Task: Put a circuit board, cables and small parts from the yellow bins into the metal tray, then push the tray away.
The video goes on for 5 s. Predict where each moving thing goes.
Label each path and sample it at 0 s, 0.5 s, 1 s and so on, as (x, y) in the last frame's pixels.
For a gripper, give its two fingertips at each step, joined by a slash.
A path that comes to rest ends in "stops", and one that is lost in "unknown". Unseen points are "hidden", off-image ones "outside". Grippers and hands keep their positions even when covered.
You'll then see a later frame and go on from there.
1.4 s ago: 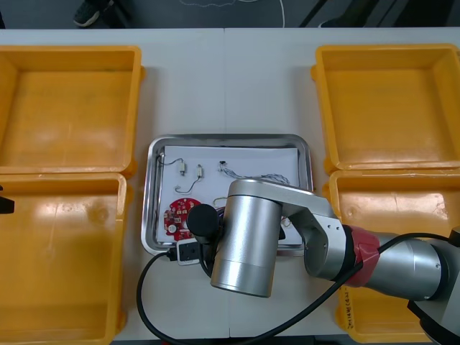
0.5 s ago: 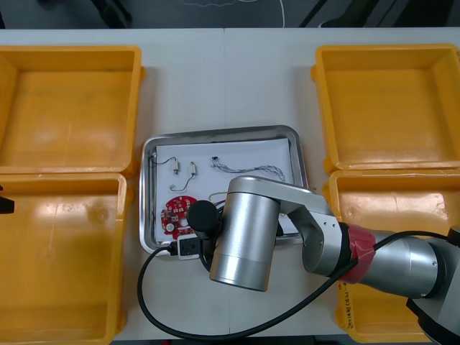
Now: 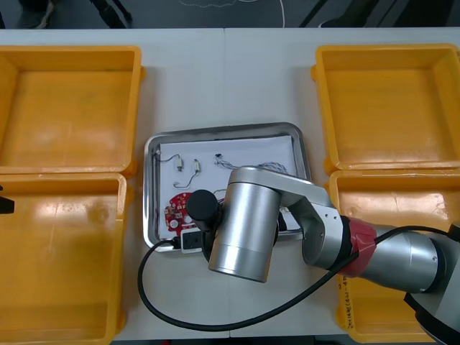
metal tray with white liner: (228, 185) (226, 175) (225, 165) (223, 154) (222, 141) (221, 128) (221, 115) (225, 106) (224, 99) (225, 92) (228, 86)
red circuit board: (185, 213) (184, 201) (183, 188) (182, 175) (182, 162) (181, 150) (182, 137) (186, 128) (185, 120) (187, 113) (189, 106)
robot's right gripper: (238, 247)/(237, 239) (235, 238)/(235, 230) (234, 228)/(234, 221) (228, 212)/(228, 205) (229, 196)/(230, 189) (224, 182)/(224, 176) (225, 170)/(226, 164) (228, 160)/(228, 154) (223, 154)/(224, 148) (229, 145)/(229, 139) (229, 138)/(230, 132)

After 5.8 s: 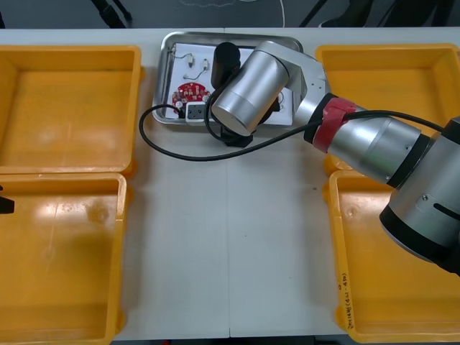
robot's right gripper: (230, 130)/(231, 124) (229, 131)/(230, 119) (229, 136)/(229, 114) (218, 134)/(217, 112) (233, 144)/(237, 120) (276, 166)/(289, 146) (326, 185)/(345, 169) (363, 199)/(385, 186) (378, 207)/(402, 198) (398, 201)/(424, 197) (393, 197)/(419, 196)

